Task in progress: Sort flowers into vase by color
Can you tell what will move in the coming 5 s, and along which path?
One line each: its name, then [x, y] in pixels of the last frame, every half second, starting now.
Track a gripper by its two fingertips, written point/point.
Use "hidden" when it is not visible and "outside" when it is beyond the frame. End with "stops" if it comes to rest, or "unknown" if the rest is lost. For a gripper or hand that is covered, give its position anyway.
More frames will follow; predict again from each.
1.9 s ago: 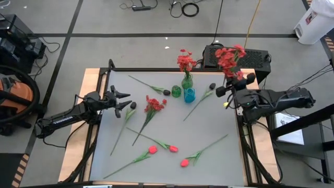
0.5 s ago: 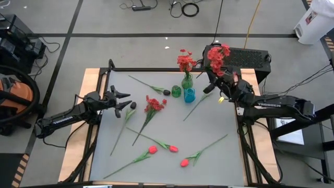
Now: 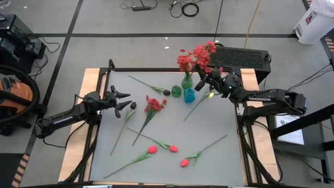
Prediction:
red flower bunch: [202, 58] [201, 59] [199, 60] [197, 61] [195, 62] [194, 63] [193, 65] [193, 67] stops
robot's right gripper: [196, 65]/[196, 65] [193, 67]/[193, 67] [193, 66]/[193, 66] [193, 67]/[193, 66] [191, 67]/[191, 67] [190, 68]/[191, 68] [189, 71]/[193, 66] [194, 75]/[201, 68] [191, 80]/[197, 72] [192, 83]/[198, 75] [198, 85]/[204, 77]

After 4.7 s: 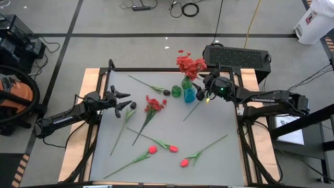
robot's left gripper: [130, 96]/[132, 102] [130, 96]/[132, 102] [130, 96]/[132, 102] [130, 96]/[132, 102] [130, 96]/[132, 102] [130, 96]/[132, 101] [130, 96]/[131, 101] [120, 91]/[117, 97] [132, 80]/[131, 85] [145, 94]/[146, 96] [146, 109]/[148, 111]
robot's right gripper: [192, 83]/[199, 75] [201, 88]/[207, 80] [198, 104]/[201, 96] [197, 109]/[199, 101] stops

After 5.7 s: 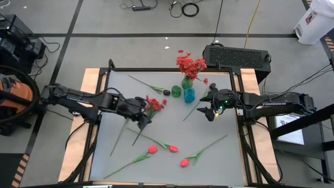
robot's left gripper: [148, 117]/[151, 121] [143, 117]/[147, 121] [140, 120]/[144, 124] [143, 115]/[148, 119] [144, 115]/[148, 118] [148, 118]/[152, 121] [148, 118]/[153, 122] [148, 119]/[153, 123] [148, 119]/[152, 123] [150, 121]/[150, 121] [151, 122]/[151, 122]

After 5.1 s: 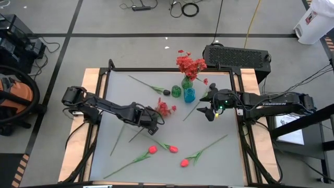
red flower bunch: [158, 115] [160, 107] [162, 100] [166, 96] [156, 83] [126, 67] [120, 69] [120, 71] [131, 69] [144, 65] [157, 59]
robot's left gripper: [151, 121]/[151, 121] [151, 114]/[151, 114] [155, 109]/[156, 109] [159, 104]/[160, 104] [152, 93]/[152, 94] [123, 78]/[123, 78] [124, 86]/[124, 86] [127, 85]/[127, 85] [135, 82]/[136, 82] [147, 77]/[147, 77] [163, 71]/[163, 71]

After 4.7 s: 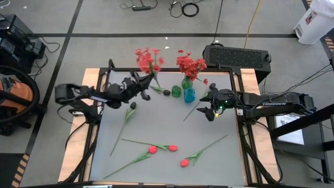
red flower bunch: [149, 63] [163, 57] [172, 56] [175, 55] [176, 55] [176, 55] [177, 55] [178, 57] [178, 59] stops
robot's left gripper: [153, 75]/[154, 75] [167, 69]/[167, 69] [176, 68]/[176, 69] [178, 66]/[178, 66] [179, 66]/[179, 66] [179, 66]/[179, 66] [180, 67]/[180, 67] [180, 69]/[180, 69] stops
robot's right gripper: [197, 109]/[199, 101] [197, 109]/[199, 101] [197, 109]/[199, 101] [197, 109]/[199, 101] [197, 109]/[199, 100] [198, 110]/[198, 99] [196, 107]/[197, 97] [195, 105]/[197, 97] [198, 91]/[205, 83] [204, 74]/[211, 68] [205, 68]/[206, 67]

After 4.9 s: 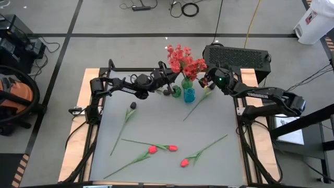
red flower bunch: [179, 60] [179, 60] [179, 60] [179, 60] [179, 61] [182, 61] [184, 62] [184, 64] [186, 65] [187, 66] [184, 68]
robot's left gripper: [181, 70]/[181, 70] [181, 70]/[181, 70] [181, 70]/[181, 70] [181, 70]/[181, 70] [181, 69]/[181, 70] [183, 68]/[183, 68] [184, 70]/[184, 70] [184, 71]/[184, 71] [185, 72]/[185, 72] stops
robot's right gripper: [205, 69]/[207, 67] [201, 69]/[201, 69] [199, 70]/[199, 70] [196, 70]/[196, 70] [190, 71]/[190, 71] [187, 74]/[187, 74] stops

